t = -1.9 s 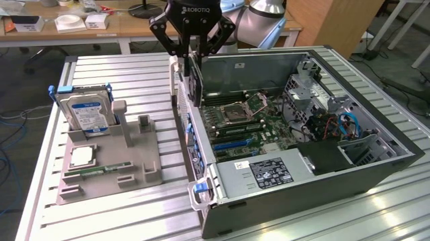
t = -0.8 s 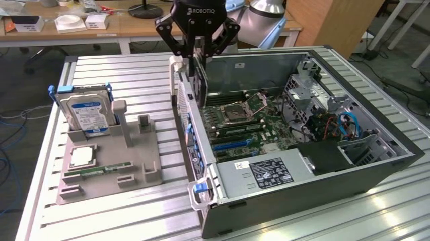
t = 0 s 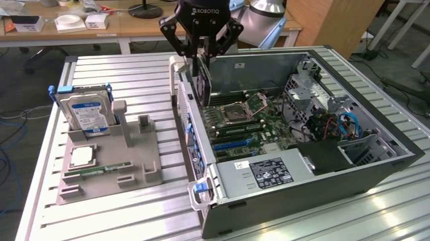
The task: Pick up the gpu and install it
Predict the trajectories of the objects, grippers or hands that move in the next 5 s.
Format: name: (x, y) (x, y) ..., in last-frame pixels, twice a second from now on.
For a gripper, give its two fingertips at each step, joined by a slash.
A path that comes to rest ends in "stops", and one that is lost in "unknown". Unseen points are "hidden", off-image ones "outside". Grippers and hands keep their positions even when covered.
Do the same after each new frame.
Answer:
graphics card: (202, 76) (205, 76) (207, 76) (210, 75) (213, 75) (216, 75) (219, 75) (221, 75) (223, 75) stops
gripper: (203, 75)/(194, 76) (206, 75)/(197, 75) (210, 75)/(201, 75) (212, 75)/(204, 75) (215, 75)/(206, 75) (218, 74)/(209, 75) (220, 74)/(211, 75) (222, 74)/(214, 75) (224, 74)/(216, 75) stops

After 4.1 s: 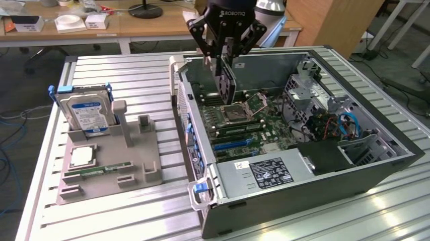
graphics card: (224, 75) (225, 75) (227, 75) (228, 75) (230, 75) (231, 75) (232, 75) (233, 75) (234, 75) stops
gripper: (225, 74)/(216, 75) (226, 74)/(218, 75) (228, 74)/(220, 75) (230, 74)/(221, 75) (231, 74)/(223, 75) (232, 74)/(224, 75) (234, 74)/(226, 75) (235, 74)/(227, 75) stops

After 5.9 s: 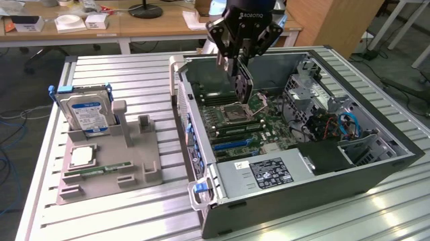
graphics card: (239, 75) (240, 75) (241, 74) (242, 74) (244, 74) (245, 74) (246, 74) (248, 74) (251, 74) (253, 74) (254, 74)
gripper: (240, 74)/(232, 75) (241, 74)/(233, 75) (243, 74)/(235, 75) (244, 74)/(236, 75) (245, 74)/(238, 75) (247, 74)/(239, 75) (248, 74)/(240, 75) (250, 74)/(243, 75) (253, 74)/(245, 75) (255, 74)/(247, 75) (256, 74)/(249, 75)

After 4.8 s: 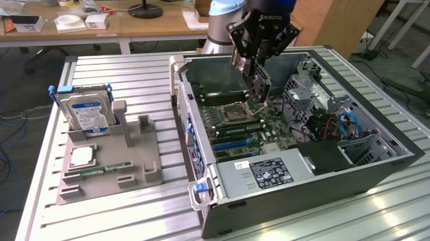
graphics card: (254, 74) (255, 74) (256, 74) (258, 74) (260, 74) (262, 74) (264, 74) (266, 74) (268, 74) (270, 73) (272, 73)
gripper: (256, 74)/(248, 75) (257, 74)/(250, 75) (258, 74)/(251, 75) (260, 74)/(253, 75) (262, 74)/(255, 75) (264, 74)/(257, 75) (266, 74)/(258, 75) (269, 74)/(261, 74) (271, 74)/(264, 74) (273, 74)/(266, 74) (275, 73)/(268, 74)

